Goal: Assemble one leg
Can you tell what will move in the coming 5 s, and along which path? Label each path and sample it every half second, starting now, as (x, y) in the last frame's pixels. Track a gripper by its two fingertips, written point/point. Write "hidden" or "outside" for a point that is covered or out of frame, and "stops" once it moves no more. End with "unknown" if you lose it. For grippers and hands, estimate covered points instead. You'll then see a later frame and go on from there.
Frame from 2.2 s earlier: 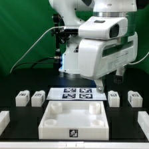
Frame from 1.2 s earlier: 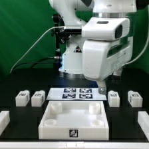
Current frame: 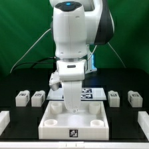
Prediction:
white square tabletop: (75, 119) (76, 119) (75, 120) (87, 123) (107, 129) (112, 129) stops
gripper: (74, 113)/(74, 104) (73, 109)/(73, 108) (73, 109)/(73, 108) (80, 110)/(80, 109) (103, 118)/(103, 116) (105, 117)/(105, 116) (106, 121)/(104, 113) (106, 123)/(103, 111) (106, 123)/(103, 111) (110, 106)/(116, 96) (124, 100)/(142, 94)

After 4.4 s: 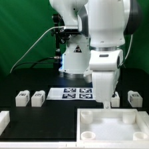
white table leg with tags: (135, 99) (135, 99) (135, 99) (135, 99) (135, 99) (135, 99) (135, 99) (135, 99) (138, 99) (135, 91) (132, 82)
gripper: (108, 109)/(111, 99) (124, 100)/(141, 94) (126, 100)/(148, 98) (129, 99)/outside (134, 93)/outside (132, 95)/outside (130, 96)/outside (132, 99)/(148, 97) (135, 98)/(145, 97) (135, 98)/(145, 97) (128, 82)/(139, 79)

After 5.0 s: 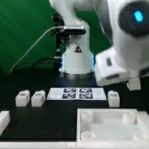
white square tabletop: (112, 129) (112, 129) (112, 129) (112, 129) (112, 129) (112, 129) (112, 129) (112, 129) (110, 129) (108, 129) (106, 129)
white table leg with tags: (132, 82) (131, 79) (130, 76) (134, 79) (141, 93) (140, 104) (140, 110) (140, 117) (138, 119) (137, 120) (135, 120)
gripper: (128, 82)/(139, 79) (121, 77)/(132, 74) (123, 65)/(136, 63) (124, 70)/(137, 68) (132, 84)/(146, 83) (131, 97)/(144, 95) (131, 101)/(145, 99) (130, 109)/(144, 107) (133, 112)/(146, 110) (134, 112)/(147, 111) (126, 113)/(140, 112)

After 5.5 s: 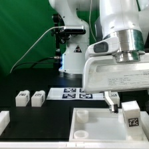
white square tabletop: (106, 129) (106, 129) (106, 129) (106, 129) (106, 129) (106, 129) (108, 129) (112, 129) stops
white table leg with tags: (132, 121) (132, 121) (132, 121) (132, 121) (132, 121) (132, 121) (136, 121) (142, 121) stops
gripper: (118, 113)/(147, 111) (118, 113)/(148, 111) (116, 101)/(147, 98) (114, 106)/(145, 101) (114, 113)/(145, 109) (122, 112)/(137, 111) (133, 110)/(146, 114) (144, 109)/outside (137, 106)/outside (129, 108)/outside (131, 115)/outside

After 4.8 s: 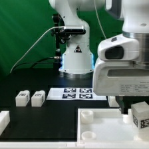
gripper: (128, 114)/outside (137, 115)/outside (136, 112)/(147, 118) (137, 111)/(143, 117) (133, 106)/outside (126, 113)/outside (130, 119)/outside (133, 118)/(146, 122) (140, 115)/(144, 122) (139, 111)/outside (133, 114)/outside

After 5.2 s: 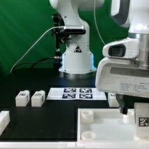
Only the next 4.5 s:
gripper: (128, 115)/outside (137, 116)/outside (135, 116)/(144, 122) (137, 116)/(139, 121) (132, 113)/outside (124, 116)/outside (133, 117)/(147, 120) (137, 116)/(142, 122) (139, 115)/(138, 125) (133, 114)/outside

